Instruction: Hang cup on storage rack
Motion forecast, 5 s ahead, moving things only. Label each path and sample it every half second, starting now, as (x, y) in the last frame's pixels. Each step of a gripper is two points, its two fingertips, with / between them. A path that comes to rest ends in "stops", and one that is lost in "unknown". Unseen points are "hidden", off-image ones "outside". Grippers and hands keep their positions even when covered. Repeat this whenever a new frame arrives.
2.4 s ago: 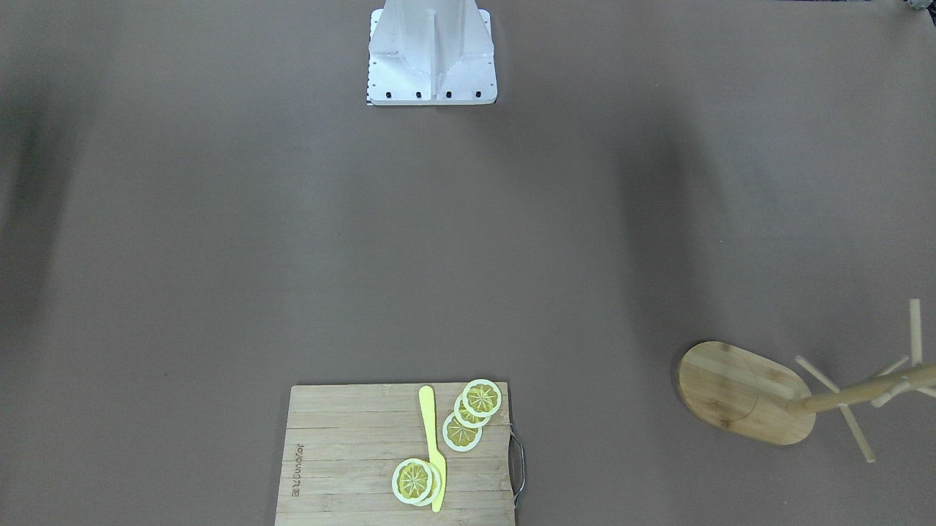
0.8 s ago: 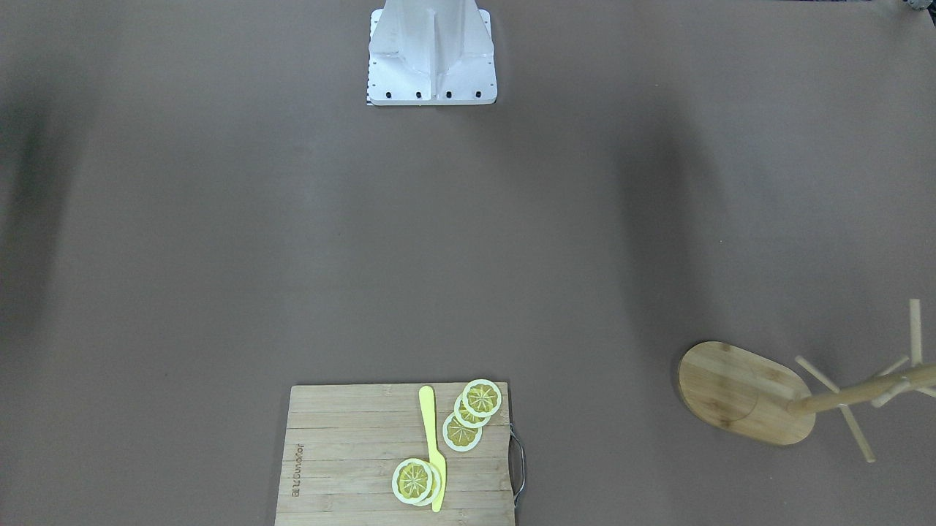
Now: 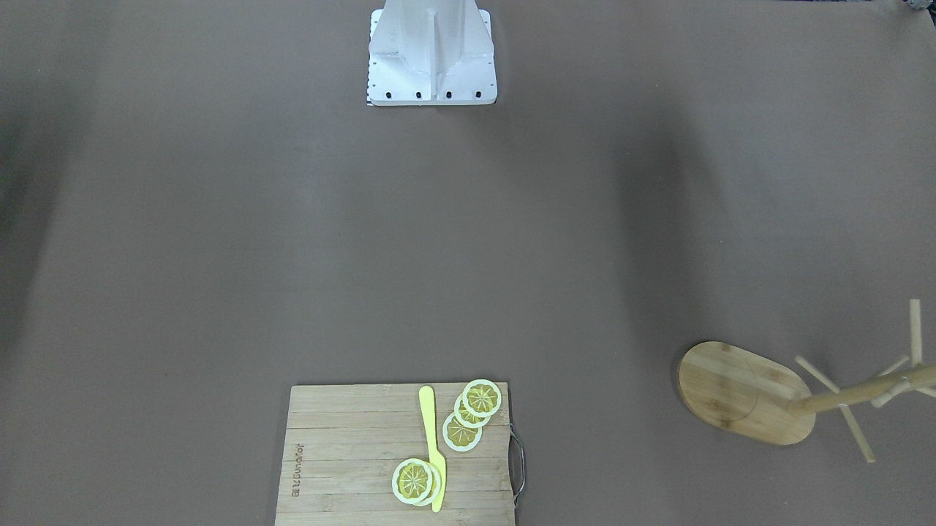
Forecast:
robot's right gripper: outside outside outside outside outside outside outside outside outside outside (187, 308)/(183, 309)

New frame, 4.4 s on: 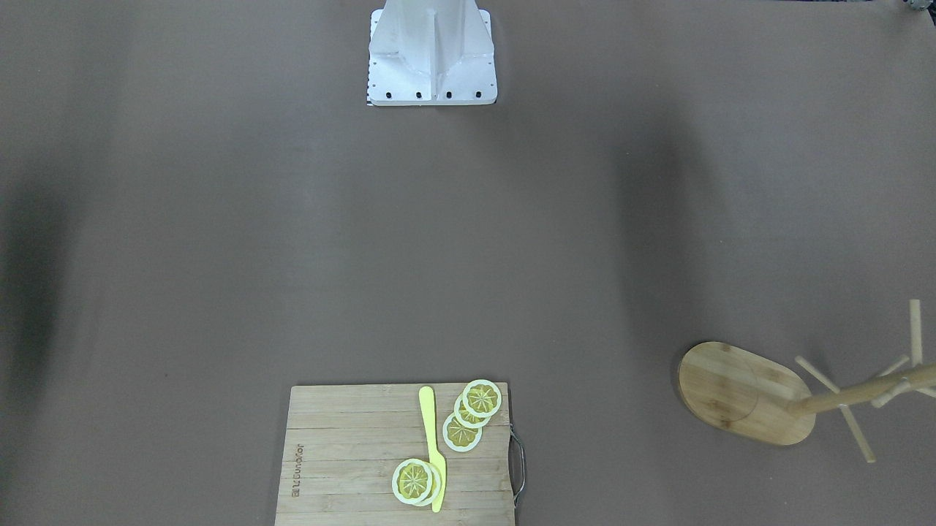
blue mug with yellow interior: hidden hidden (352, 251) (390, 232) (415, 222) (425, 223) (432, 224) (434, 225) stops
robot's right gripper: outside (126, 325)/(123, 326) (296, 270)/(292, 271) (366, 236)/(363, 237) (396, 225)/(393, 226) (404, 230)/(401, 231) (407, 229)/(405, 230) (410, 229)/(407, 231) (423, 224)/(398, 234) (440, 216)/(390, 237) (408, 232)/(353, 251)

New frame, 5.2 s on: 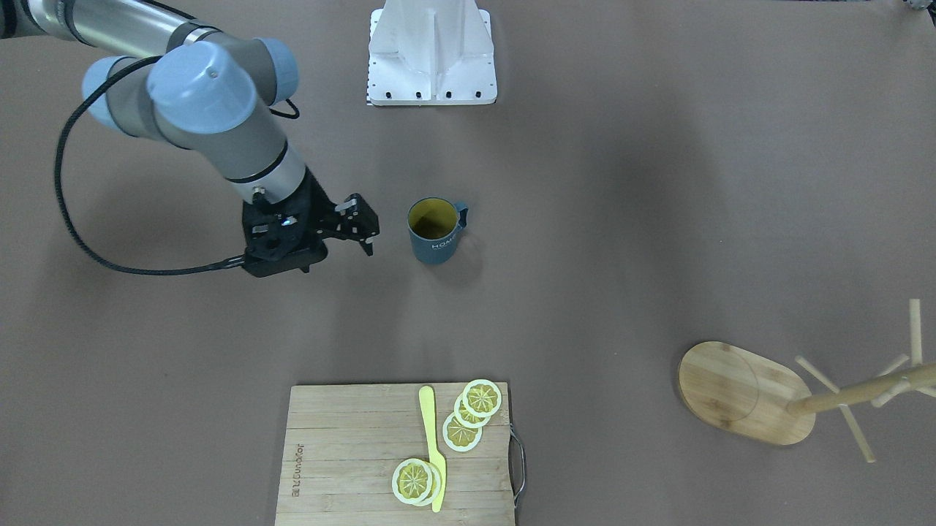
blue mug with yellow interior: (436, 231) (436, 231) (436, 231) (436, 231) (436, 231) (436, 231) (436, 231) (436, 231) (433, 231) (467, 259) (546, 312)
robot's left gripper: outside (928, 153)/(861, 117) (786, 204)/(734, 161) (645, 226)/(599, 188) (546, 229)/(504, 196) (510, 221)/(470, 188) (481, 226)/(444, 194) (470, 227)/(443, 203) (451, 212)/(442, 204) (476, 239)/(466, 231) (549, 278)/(540, 273)
robot's right gripper: (365, 248)/(307, 264) (212, 295)/(151, 301) (51, 328)/outside outside outside outside outside outside outside outside outside

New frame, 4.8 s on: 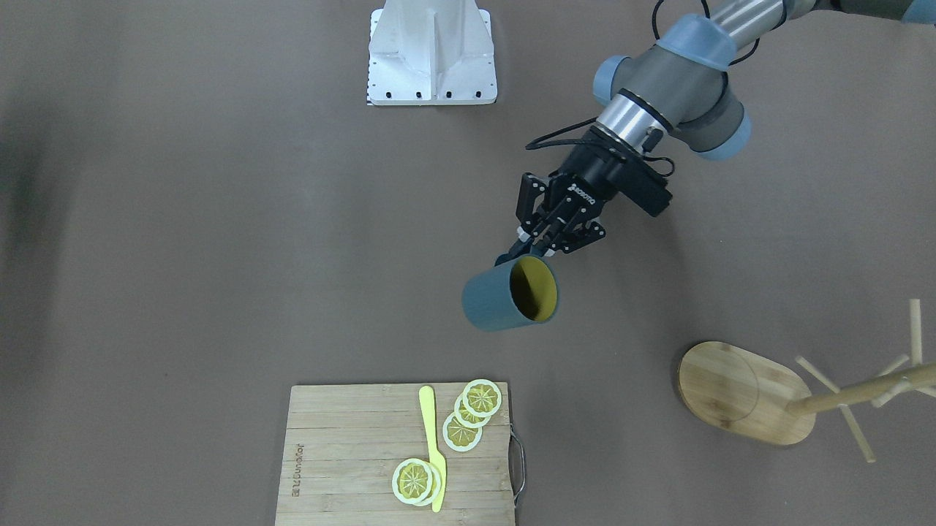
blue mug with yellow interior: (510, 292) (604, 341) (702, 364) (801, 388) (809, 376) (810, 365) (829, 380) (840, 387) (849, 392) stops
robot's left gripper: (521, 265)/(511, 258) (606, 312)/(600, 309) (722, 361)/(727, 361) (782, 348)/(798, 345) (765, 317)/(783, 313) (785, 319)/(803, 316) (801, 335)/(819, 333) (812, 344)/(831, 341) (819, 349)/(837, 347) (822, 356)/(840, 354) (826, 354)/(844, 353)

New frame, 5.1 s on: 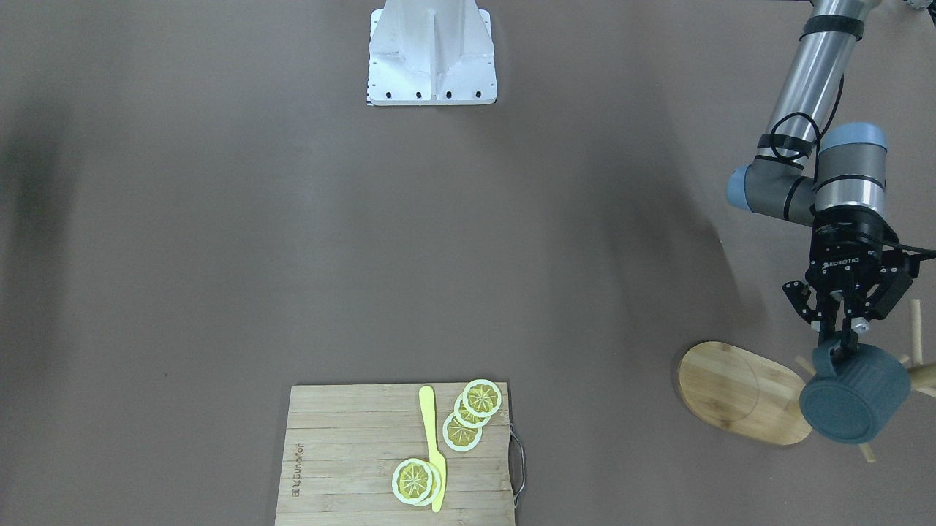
robot's left gripper: (827, 354)/(845, 353) (829, 353)/(847, 352) (828, 352)/(853, 351) (805, 346)/(883, 342) (803, 341)/(884, 336) (820, 295)/(907, 284) (831, 252)/(926, 233) (867, 186)/outside outside outside outside

